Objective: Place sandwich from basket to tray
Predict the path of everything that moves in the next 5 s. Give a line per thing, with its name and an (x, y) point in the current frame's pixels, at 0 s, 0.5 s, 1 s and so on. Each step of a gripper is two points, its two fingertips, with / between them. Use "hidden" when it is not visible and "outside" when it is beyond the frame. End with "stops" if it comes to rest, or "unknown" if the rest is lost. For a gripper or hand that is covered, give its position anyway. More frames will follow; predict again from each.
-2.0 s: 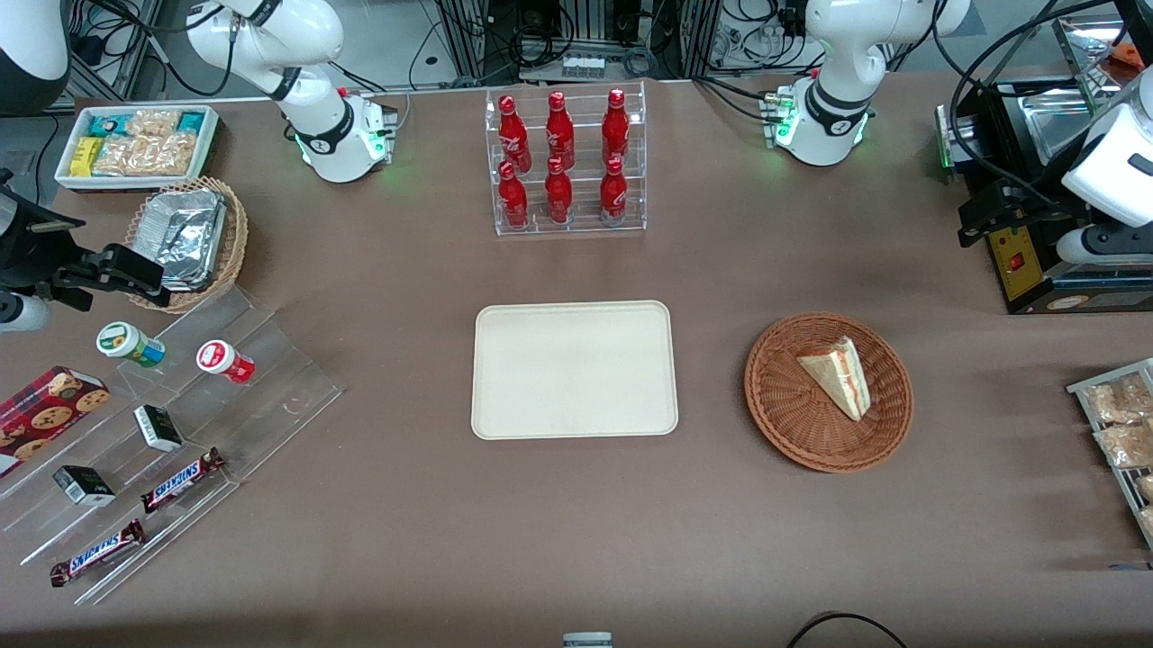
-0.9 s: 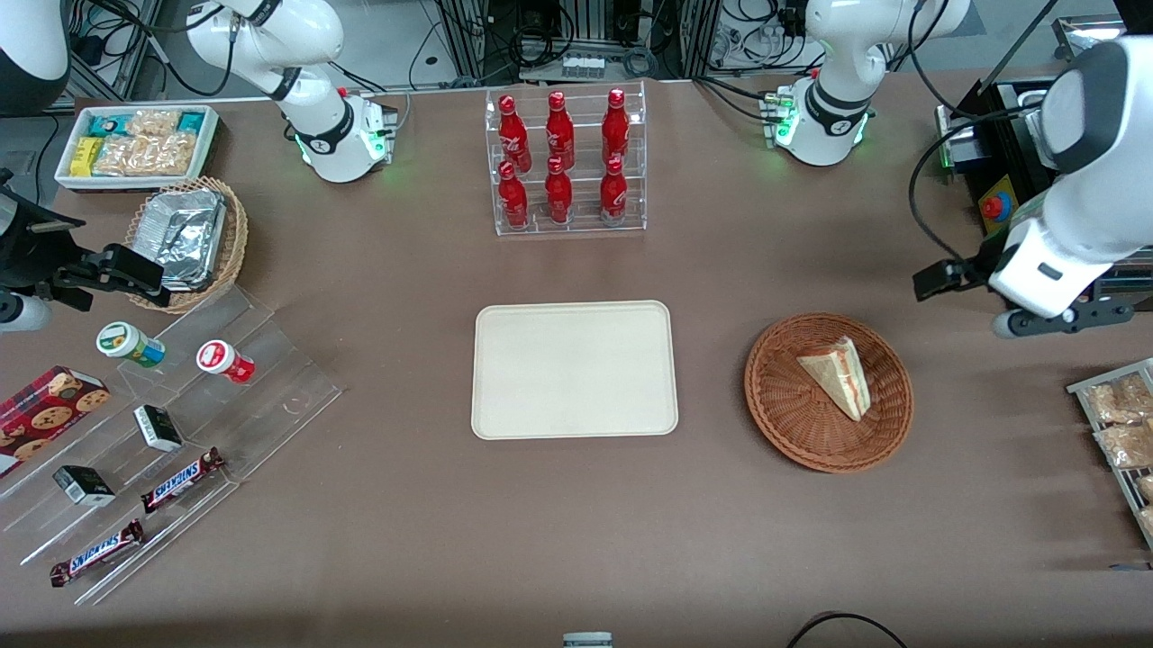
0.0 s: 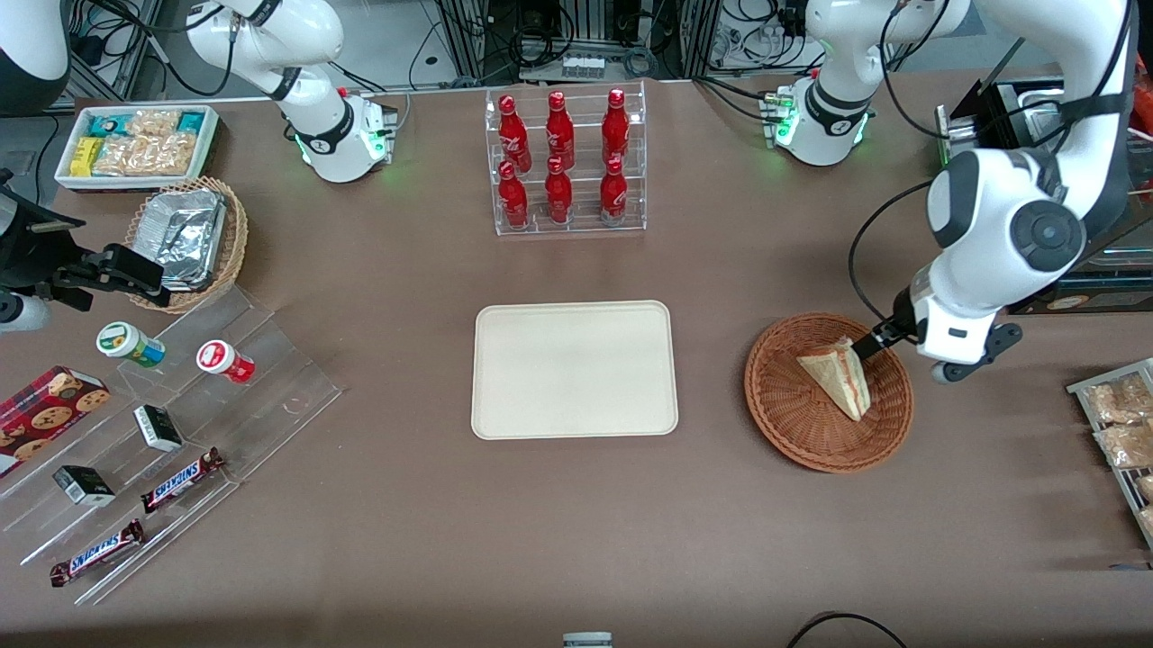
wrapped triangular sandwich: (838, 376) (838, 376) (838, 376) (838, 376) (838, 376) (840, 379) (853, 385) (824, 381) (741, 374) (673, 373) (634, 376)
gripper: (859, 352)/(902, 324) (835, 367)/(875, 341) (827, 375)/(866, 348) (824, 376)/(857, 350) (830, 368)/(838, 360) (835, 368)/(842, 361) (853, 372)/(859, 367) (820, 363)/(828, 360) (736, 342)/(744, 341) (675, 341)/(683, 341) (639, 349)/(646, 349)

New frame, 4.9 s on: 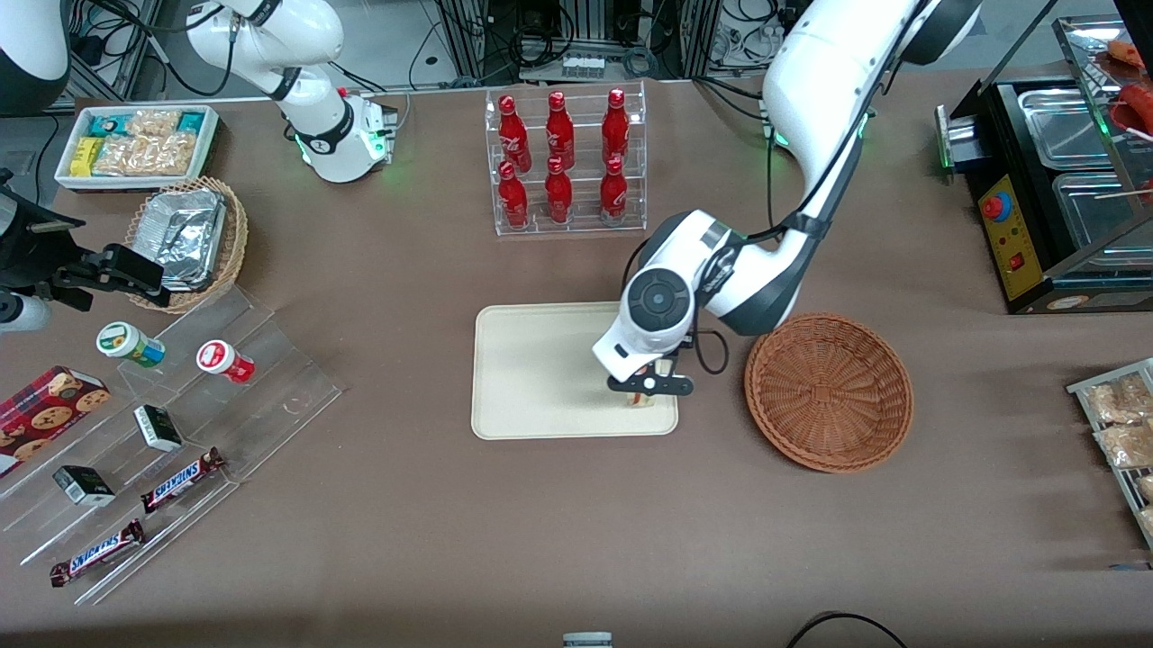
gripper: (646, 347)/(654, 347) (622, 361)/(630, 361) (620, 366)/(627, 366) (602, 363)/(637, 362) (595, 367)/(643, 363) (612, 387)/(663, 380) (639, 401)/(692, 390) (680, 411)/(736, 397) (767, 409)/(829, 393) (857, 392)/(923, 376) (910, 361)/(979, 345)

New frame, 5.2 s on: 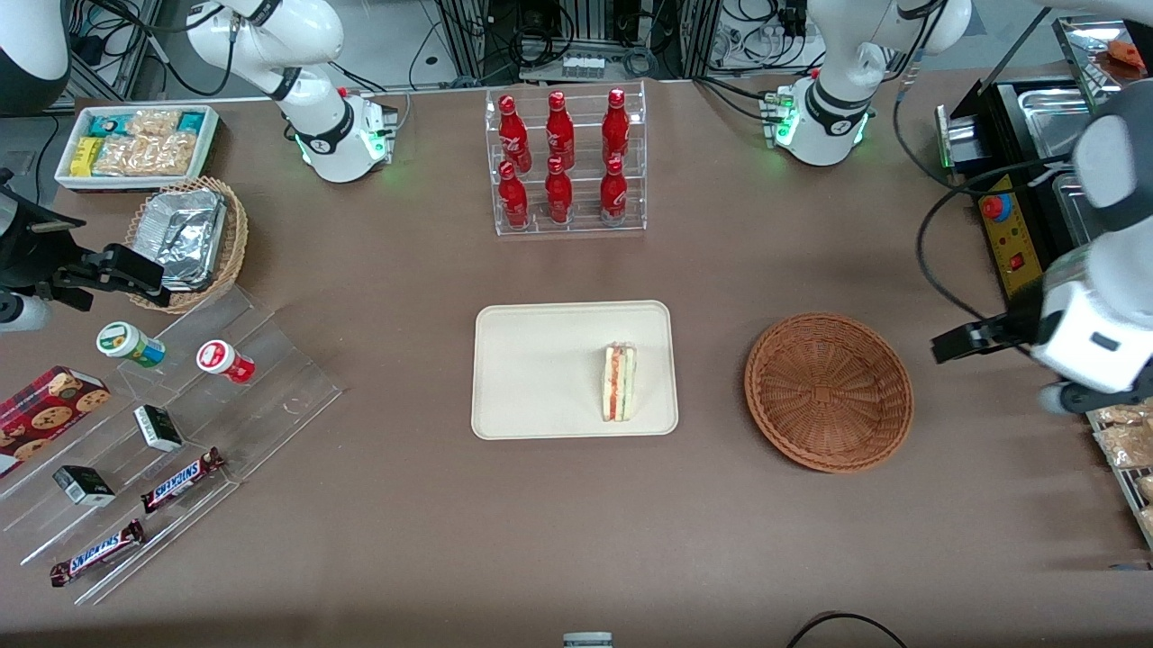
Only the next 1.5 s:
gripper: (937, 356)/(1004, 339) (972, 317)/(1040, 301) (978, 281)/(1050, 274) (969, 258)/(1043, 252)

